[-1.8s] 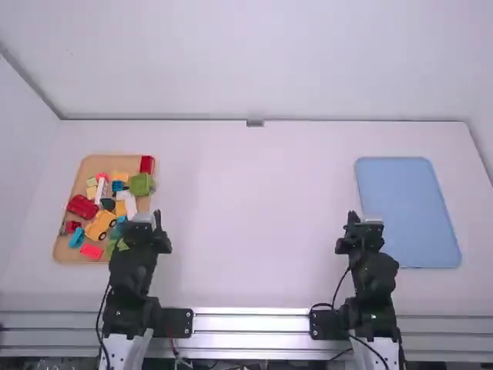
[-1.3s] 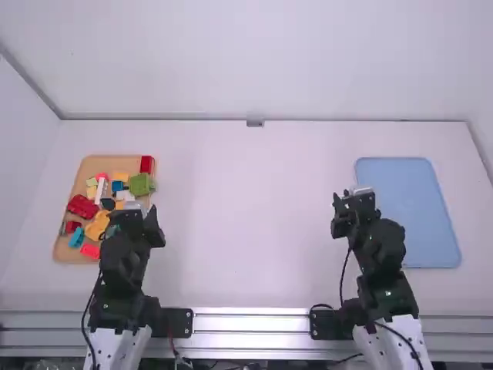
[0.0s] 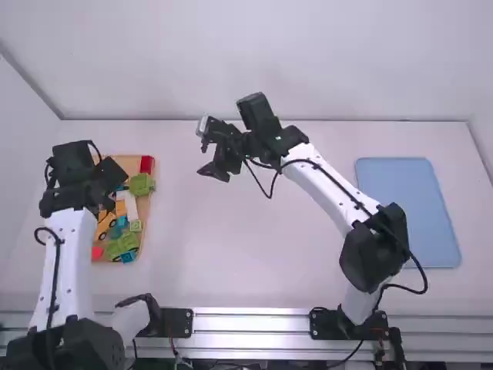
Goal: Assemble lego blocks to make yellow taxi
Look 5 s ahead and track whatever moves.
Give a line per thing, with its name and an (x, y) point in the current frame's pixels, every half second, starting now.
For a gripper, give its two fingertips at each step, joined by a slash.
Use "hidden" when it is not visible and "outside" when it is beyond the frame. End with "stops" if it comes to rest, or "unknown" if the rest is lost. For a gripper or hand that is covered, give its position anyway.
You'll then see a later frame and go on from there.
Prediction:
robot's left gripper: (87, 192)/(114, 170) (76, 212)/(98, 184) (69, 195)/(95, 171) (75, 180)/(96, 171) (80, 183)/(90, 180) (81, 187)/(104, 175) (70, 219)/(104, 210) (76, 220)/(106, 226) (81, 225)/(108, 231) (85, 222)/(109, 231) (88, 228)/(109, 237)
robot's right gripper: (200, 171)/(206, 141) (173, 184)/(175, 151) (166, 182)/(171, 147) (168, 178)/(175, 144) (171, 174)/(178, 140) (172, 173)/(180, 140) (175, 172)/(184, 139) (173, 167)/(182, 134) (177, 160)/(187, 127) (176, 157)/(187, 123) (175, 156)/(187, 123)

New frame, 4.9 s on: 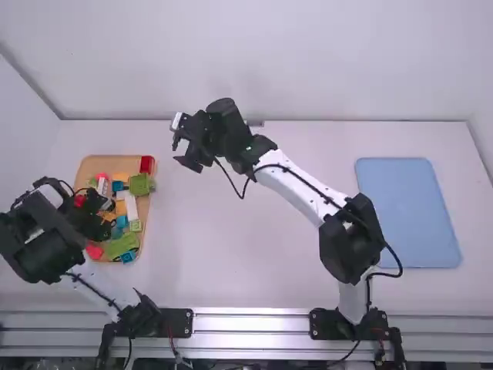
yellow toy car base: (100, 225) (100, 216) (100, 206) (137, 185) (226, 196) (252, 220) (248, 220) stops
robot's left gripper: (89, 229)/(110, 237) (92, 229)/(108, 236) (85, 224)/(100, 226) (128, 179)/(143, 188) (214, 192)/(220, 207) (243, 215)/(244, 231) (229, 198)/(234, 225) (130, 164)/(162, 171) (66, 198)/(93, 173) (68, 198)/(94, 173) (61, 184)/(90, 164)
robot's right gripper: (176, 157)/(187, 123) (175, 156)/(186, 122) (180, 152)/(192, 119) (206, 152)/(219, 120) (254, 169)/(260, 133) (263, 180)/(275, 143) (250, 175)/(264, 138) (202, 157)/(210, 123) (183, 159)/(190, 126) (190, 156)/(199, 124) (189, 155)/(199, 124)

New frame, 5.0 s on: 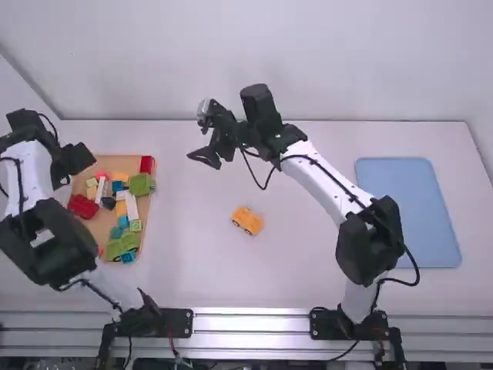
small yellow lego brick: (92, 193) (92, 193) (92, 193) (93, 197) (94, 197) hidden (201, 199) (212, 217) stops
robot's left gripper: (61, 184)/(90, 164) (76, 182)/(94, 174) (83, 194)/(99, 188) (91, 200)/(102, 196) (89, 199)/(96, 195) (129, 162)/(137, 162) (201, 202)/(204, 209) (205, 213)/(204, 222) (210, 205)/(209, 233) (204, 194)/(210, 220) (203, 189)/(212, 213)
robot's right gripper: (189, 155)/(199, 124) (193, 154)/(203, 124) (194, 153)/(204, 123) (194, 154)/(205, 124) (202, 150)/(214, 122) (214, 154)/(226, 127) (251, 155)/(268, 127) (260, 184)/(281, 157) (266, 185)/(290, 162) (255, 210)/(272, 185) (250, 224)/(268, 201)

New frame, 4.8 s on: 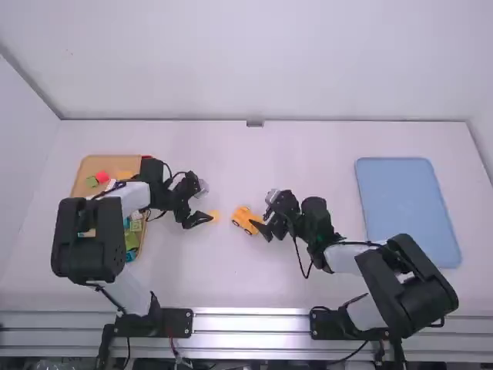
small yellow lego brick: (213, 217) (213, 217) (213, 217) (213, 217) (213, 217) (213, 218) (213, 220) (218, 217) (232, 211) (242, 212) (245, 216)
robot's left gripper: (204, 193)/(212, 218) (203, 190)/(213, 212) (202, 192)/(213, 214) (205, 200)/(213, 224) (208, 206)/(216, 232) (213, 204)/(220, 231) (213, 216)/(216, 229) (217, 216)/(218, 223) (235, 209)/(235, 217) (244, 210)/(244, 218) (248, 212)/(247, 220)
robot's right gripper: (250, 221)/(268, 195) (243, 226)/(261, 204) (244, 231)/(254, 209) (262, 233)/(266, 214) (261, 230)/(261, 215) (262, 233)/(260, 215) (265, 236)/(259, 211) (272, 235)/(267, 208) (262, 230)/(264, 200) (253, 236)/(256, 210) (254, 226)/(254, 210)

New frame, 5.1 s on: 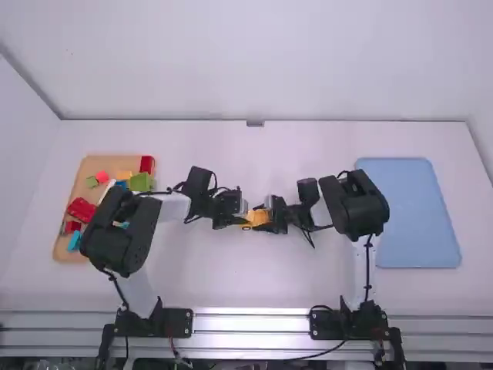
robot's left gripper: (248, 212)/(248, 221) (244, 214)/(244, 222) (248, 215)/(249, 223) (245, 214)/(245, 222) (244, 212)/(245, 220) (244, 210)/(245, 223) (244, 205)/(246, 227) (236, 205)/(237, 210) (232, 216)/(232, 216) (234, 218)/(234, 218) (236, 218)/(236, 218)

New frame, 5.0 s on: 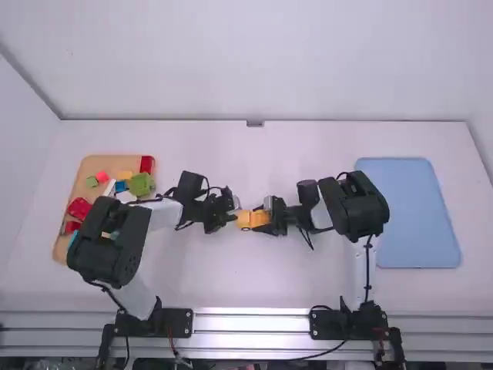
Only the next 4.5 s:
robot's left gripper: (236, 218)/(236, 218) (237, 196)/(241, 218) (245, 205)/(245, 223) (244, 207)/(245, 224) (243, 212)/(244, 221) (246, 212)/(246, 220) (249, 213)/(249, 224) stops

